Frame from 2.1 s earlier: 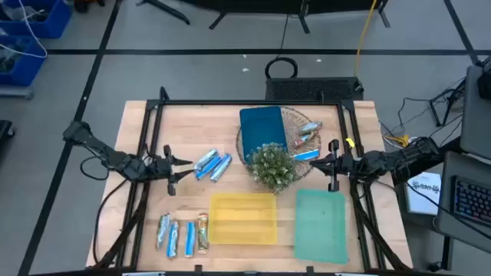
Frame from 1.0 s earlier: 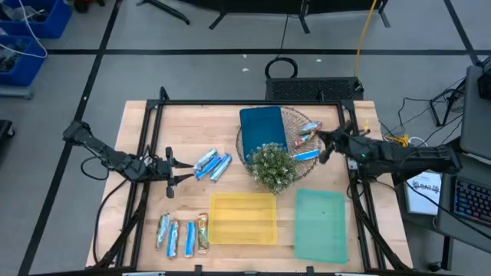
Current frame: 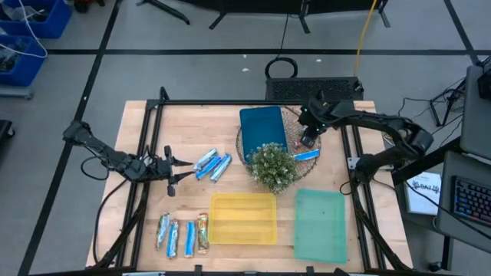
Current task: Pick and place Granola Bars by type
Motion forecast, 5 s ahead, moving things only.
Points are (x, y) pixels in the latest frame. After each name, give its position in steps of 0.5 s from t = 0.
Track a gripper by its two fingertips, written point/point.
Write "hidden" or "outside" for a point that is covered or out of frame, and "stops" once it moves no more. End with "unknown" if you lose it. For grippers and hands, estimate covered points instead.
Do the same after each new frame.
silver-green wrapped granola bar: hidden hidden hidden hidden hidden (310, 123) (310, 130) (317, 137) (324, 145) (323, 161) (323, 177)
robot's right gripper: (306, 133)/(309, 130) (301, 134)/(304, 128) (304, 130)/(307, 125) (306, 132)/(307, 132) (307, 122)/(307, 122) (310, 124)/(310, 124) (310, 135)/(310, 135) (320, 141)/(320, 141) (327, 149)/(327, 149) (329, 173)/(329, 173) (332, 178)/(332, 178)

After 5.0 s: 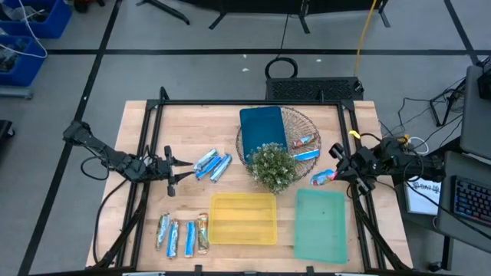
silver-green wrapped granola bar: (323, 177) (313, 190) (313, 208) hidden hidden hidden hidden (312, 212) stops
robot's right gripper: (332, 178)/(332, 178) (318, 190)/(318, 190) (316, 209)/(316, 209) (315, 219)/(315, 219) (319, 209)/(319, 209) (319, 209)/(319, 209) (319, 211)/(319, 209) (309, 198)/(309, 191) (310, 167)/(312, 160) (315, 145)/(317, 138) (313, 125)/(317, 120)

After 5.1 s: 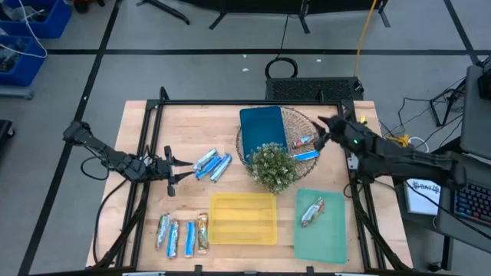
robot's right gripper: (313, 121)/(318, 117) (311, 131)/(314, 126) (310, 137)/(313, 133) (309, 140)/(312, 136) (308, 140)/(311, 136) (305, 146)/(308, 142) (303, 144)/(305, 140) (301, 143)/(304, 139) (306, 146)/(309, 141) (307, 144)/(307, 143) (308, 137)/(308, 137)

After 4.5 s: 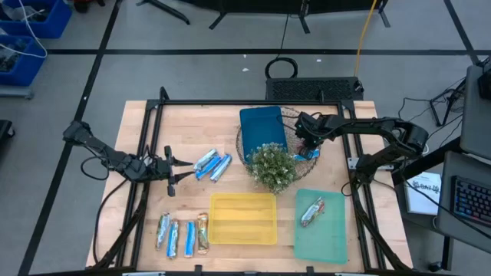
red and blue wrapped granola bar: (305, 142) (306, 138) (309, 135) (314, 137) (317, 141) (319, 159) (319, 173) (318, 189) (314, 206) stops
robot's right gripper: (307, 144)/(307, 143) (308, 137)/(308, 137) (310, 134)/(310, 134) (314, 136)/(314, 136) (314, 138)/(314, 138) (312, 157)/(312, 157) (321, 178)/(321, 178) (317, 190)/(317, 190) (315, 210)/(315, 210) (314, 210)/(314, 210) (319, 205)/(319, 205)

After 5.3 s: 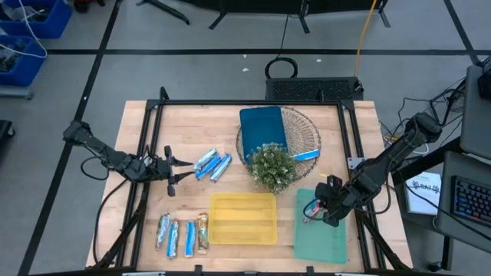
robot's right gripper: (319, 205)/(319, 205) (319, 206)/(320, 205) (318, 207)/(319, 202) (305, 177)/(307, 171) (309, 151)/(311, 146) (315, 148)/(318, 144) (310, 152)/(312, 147) (308, 158)/(310, 153) (308, 159)/(310, 154) (310, 155)/(310, 155) (309, 152)/(309, 152)

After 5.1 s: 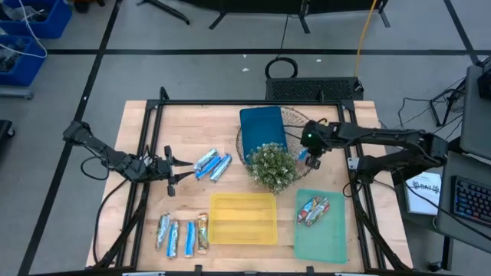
blue wrapped granola bar: (305, 153) (305, 146) (307, 141) (308, 133) (310, 131) (312, 128) (307, 139) (309, 157) (316, 170) (320, 185) (318, 196)
robot's right gripper: (308, 150)/(308, 150) (310, 142)/(310, 142) (313, 138)/(313, 138) (311, 131)/(311, 131) (314, 129)/(314, 129) (316, 125)/(316, 125) (310, 134)/(310, 134) (306, 150)/(306, 150) (313, 164)/(313, 164) (313, 178)/(313, 178) (315, 198)/(315, 198)

